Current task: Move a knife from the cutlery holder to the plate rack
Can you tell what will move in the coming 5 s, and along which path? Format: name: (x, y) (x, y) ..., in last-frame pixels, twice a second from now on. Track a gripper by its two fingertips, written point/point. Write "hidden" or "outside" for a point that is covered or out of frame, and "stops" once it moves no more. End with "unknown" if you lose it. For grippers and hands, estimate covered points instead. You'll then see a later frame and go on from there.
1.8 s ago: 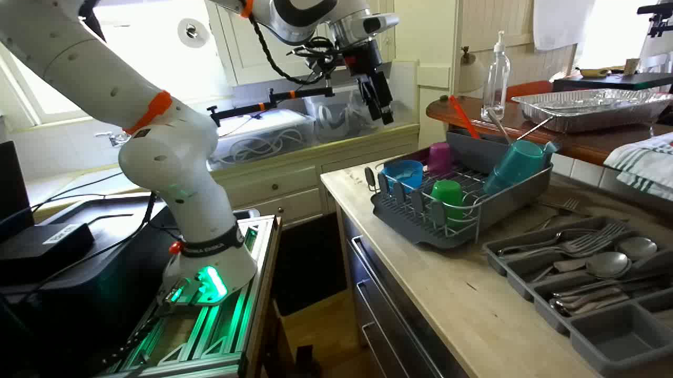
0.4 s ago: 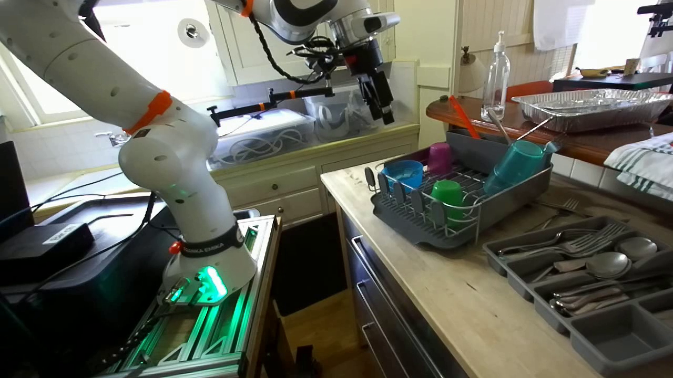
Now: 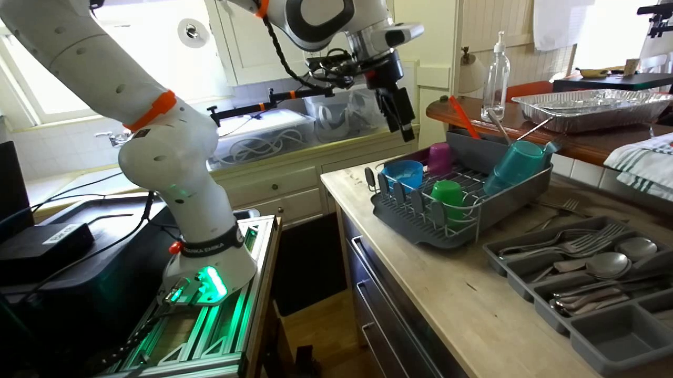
gripper: (410, 140)/(396, 132) (462, 199)/(433, 184) (495, 277)/(463, 240) (514, 295)/(480, 253) (587, 291)/(539, 248) (650, 277)/(599, 248) (632, 290)/(593, 265) (617, 296)/(584, 272) (615, 302)/(587, 279) (604, 299)/(586, 284) (603, 303)/(593, 294)

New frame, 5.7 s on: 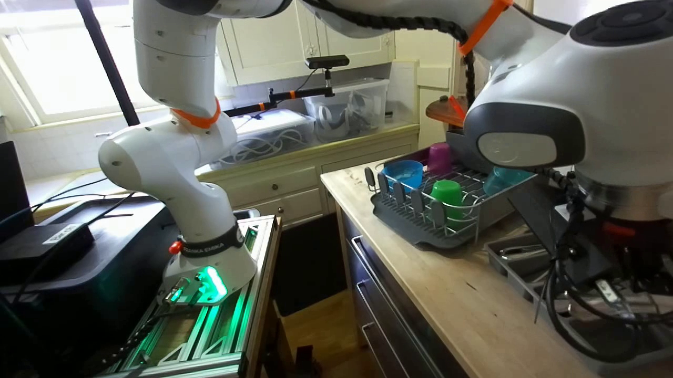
gripper: (639, 290)/(628, 280) (650, 255)/(639, 245) (608, 273)/(599, 262) (595, 317)/(577, 281) (569, 306)/(568, 262) (548, 312)/(568, 285) (536, 298)/(575, 284) (573, 303)/(624, 287) (589, 300)/(638, 281) (593, 310)/(637, 290) (591, 325)/(624, 310)

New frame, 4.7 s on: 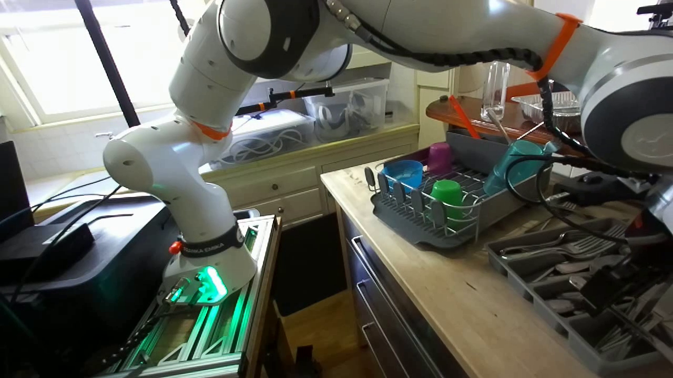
silver table knife: (628, 320) (622, 321) (620, 321) (638, 295) (640, 227) (637, 151) (612, 117) (602, 117) (615, 49) (600, 41) (581, 44)
gripper: (589, 313)/(627, 296) (596, 332)/(622, 320) (607, 329)/(614, 326) (630, 317)/(637, 313) (658, 231)/(662, 225) (644, 156)/(643, 151) (605, 130)/(602, 126) (595, 134)/(592, 129) (618, 69)/(614, 68) (577, 13)/(573, 14) (539, 71)/(536, 71)

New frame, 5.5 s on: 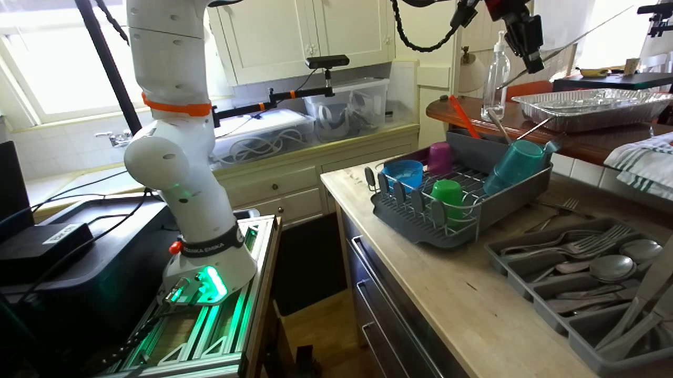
silver table knife: (563, 47) (518, 41) (499, 56) (496, 69) (485, 55) (475, 41) (473, 35) (466, 30) (471, 38) (476, 47) (477, 68)
gripper: (540, 71)/(537, 71) (504, 56)/(504, 57) (464, 81)/(466, 83) (472, 87)/(473, 89) (444, 80)/(447, 83) (463, 52)/(467, 56) (466, 44)/(470, 48) (462, 38)/(465, 41) (460, 45)/(463, 47) (475, 66)/(477, 67) (475, 76)/(476, 76)

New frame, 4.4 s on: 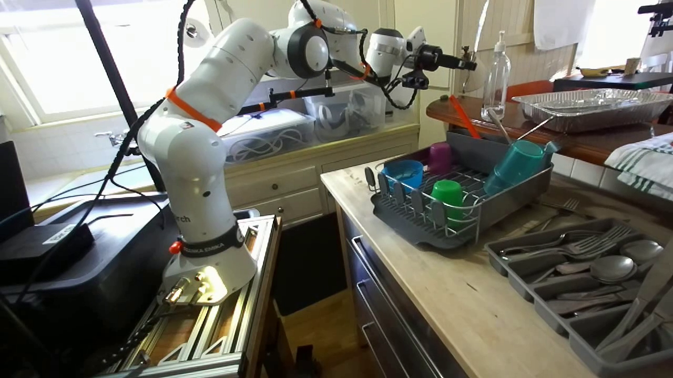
silver table knife: (475, 45) (477, 64) (476, 87) (486, 105) (482, 85) (475, 66) (474, 67) (470, 71) (466, 77) (478, 83) (489, 91)
gripper: (474, 64)/(475, 65) (476, 73)/(477, 73) (473, 106)/(474, 106) (480, 129)/(481, 129) (480, 95)/(482, 95) (471, 81)/(473, 82) (469, 85)/(471, 86) (466, 87)/(468, 88) (461, 89)/(463, 90) (474, 103)/(475, 103) (479, 107)/(481, 107)

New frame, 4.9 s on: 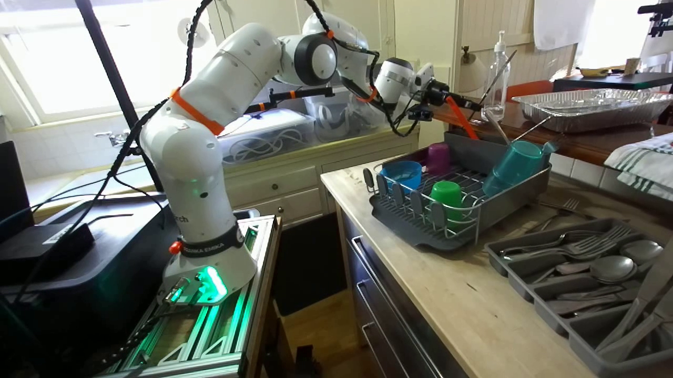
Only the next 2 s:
silver table knife: (489, 90) (489, 98) (483, 111) (484, 131) hidden
gripper: (479, 106)/(481, 107) (476, 115)/(478, 115) (471, 126)/(472, 126) (463, 127)/(469, 130) (460, 105)/(471, 107)

